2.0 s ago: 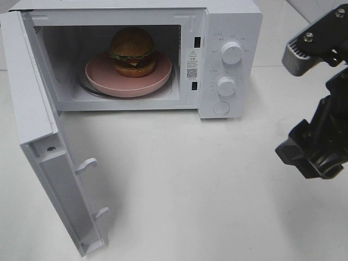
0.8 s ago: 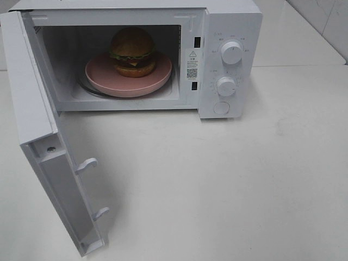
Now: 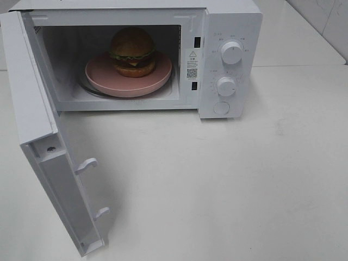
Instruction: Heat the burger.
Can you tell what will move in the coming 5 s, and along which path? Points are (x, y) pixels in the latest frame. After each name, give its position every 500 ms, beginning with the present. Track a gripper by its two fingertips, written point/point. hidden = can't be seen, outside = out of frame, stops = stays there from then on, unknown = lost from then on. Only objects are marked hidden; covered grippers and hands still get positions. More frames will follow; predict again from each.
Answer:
white microwave door: (49, 130) (49, 130) (49, 130) (49, 130) (49, 130) (49, 130) (49, 130) (49, 130) (49, 130) (49, 130) (60, 122)

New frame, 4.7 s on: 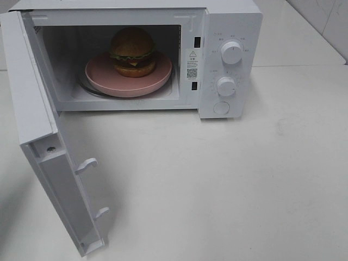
white microwave door: (49, 130) (68, 117) (86, 103) (102, 89) (108, 77) (110, 71) (110, 69) stops
left gripper: outside outside outside (95, 81)/(49, 76) (123, 67)/(79, 64) (143, 58)/(100, 56) (157, 53)/(115, 51) (171, 61)/(132, 59) (189, 118)/(159, 114) (172, 149)/(140, 141) (105, 146)/(57, 131)

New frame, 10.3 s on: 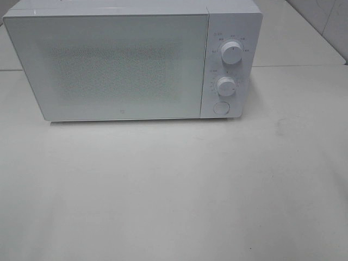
right gripper: outside outside (307, 69)/(346, 70) (286, 96)/(335, 95) (254, 103)/(301, 103) (223, 91)/(264, 91) (216, 82)/(251, 83) (210, 82)/(243, 82) (211, 83)/(243, 83) (210, 82)/(241, 83) (211, 82)/(239, 83)

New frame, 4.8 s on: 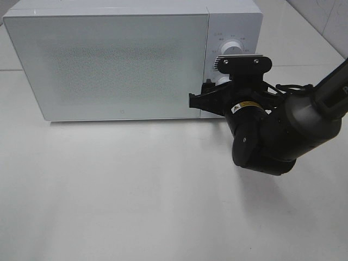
right gripper: (209, 82)/(240, 83) (214, 82)/(237, 83) (218, 80)/(235, 85) (221, 78)/(233, 89) (224, 78)/(227, 94) (228, 77)/(222, 95) (229, 77)/(221, 95) (229, 77)/(221, 95) (228, 74)/(220, 98) (223, 75)/(216, 100) (204, 96)/(204, 99)

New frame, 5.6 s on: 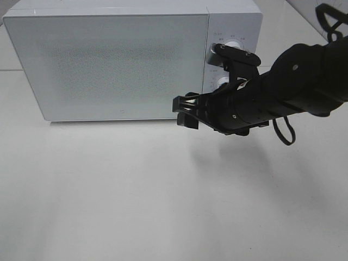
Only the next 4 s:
right gripper: (181, 121)/(190, 97) (202, 158)/(204, 132) outside outside outside outside outside outside outside

